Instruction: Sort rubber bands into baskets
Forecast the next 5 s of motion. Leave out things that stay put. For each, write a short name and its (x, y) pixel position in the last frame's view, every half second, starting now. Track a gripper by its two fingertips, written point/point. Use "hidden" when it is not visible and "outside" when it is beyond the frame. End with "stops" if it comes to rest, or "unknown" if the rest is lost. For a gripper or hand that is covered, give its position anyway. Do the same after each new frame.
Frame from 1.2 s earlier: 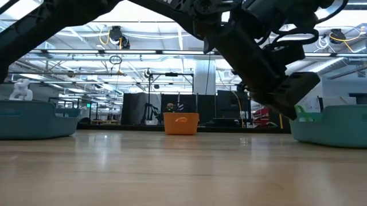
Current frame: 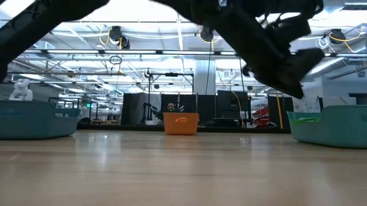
green rubber band: (307, 120) (306, 120) (306, 120) (306, 120) (306, 119) (308, 115) (310, 112) hidden hidden hidden hidden
robot's left gripper: (305, 94)/(305, 94) (221, 91)/(221, 91) (145, 80)/(144, 80) (154, 97)/(154, 97) (154, 98)/(154, 98) (158, 97)/(158, 97) (160, 97)/(160, 97) (161, 85)/(161, 85) (137, 63)/(137, 63) (112, 42)/(112, 42) (94, 36)/(94, 36)
robot's right gripper: (268, 2)/(269, 12) (291, 40)/(292, 46) (309, 91)/(301, 92) (312, 115)/(301, 114) (315, 126)/(308, 125) (318, 109)/(318, 109) (324, 110)/(323, 110) (315, 90)/(310, 90) (242, 25)/(239, 31) outside/(255, 2) (282, 14)/(278, 22)

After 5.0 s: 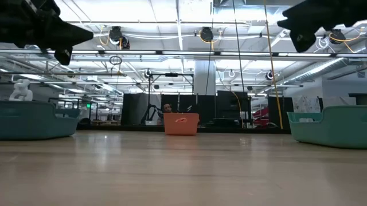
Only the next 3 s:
robot's right gripper: (282, 14)/(278, 22) (294, 36)/(290, 42) (305, 45)/(298, 51) (312, 47)/(304, 53) stops

